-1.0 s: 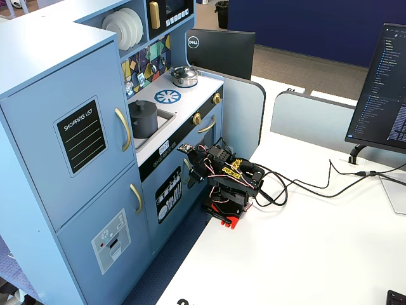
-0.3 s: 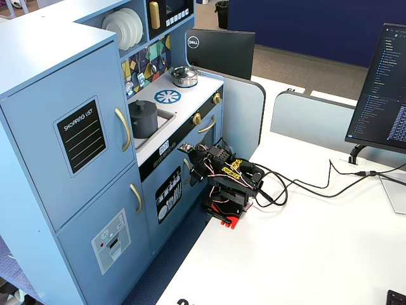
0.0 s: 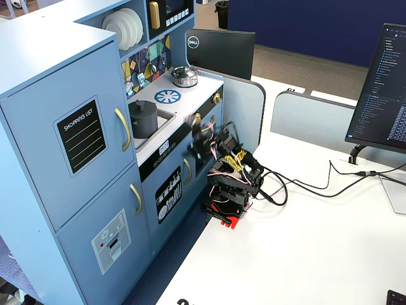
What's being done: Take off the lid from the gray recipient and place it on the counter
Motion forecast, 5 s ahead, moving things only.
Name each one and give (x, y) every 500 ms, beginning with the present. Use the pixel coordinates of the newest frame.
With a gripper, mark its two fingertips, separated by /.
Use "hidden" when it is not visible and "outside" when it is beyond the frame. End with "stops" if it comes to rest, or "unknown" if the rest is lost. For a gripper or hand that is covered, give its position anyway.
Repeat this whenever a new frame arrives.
gray pot lid: (142, 109) (142, 109) (142, 109) (142, 109) (142, 109) (141, 103) (166, 90) (176, 95) (178, 99) (178, 101) (178, 103)
black robot gripper: (183, 156)/(186, 153) (157, 120)/(164, 115) (145, 110)/(152, 102) (140, 111)/(145, 102) (135, 112)/(138, 102) (136, 102)/(138, 98) (162, 88)/(165, 86) (172, 92)/(175, 90) (172, 94)/(179, 92) (170, 94)/(181, 91) (167, 94)/(183, 91)

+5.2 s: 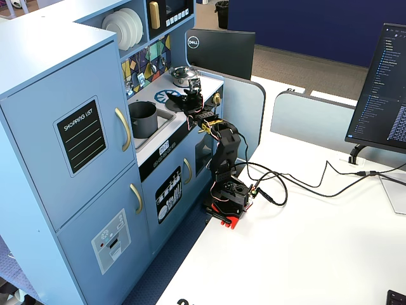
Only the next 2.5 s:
black robot gripper: (166, 93)/(184, 90) (176, 126)/(184, 124) (179, 163)/(181, 162) (181, 184)/(183, 182) (190, 188)/(192, 186) (190, 187)/(192, 185)

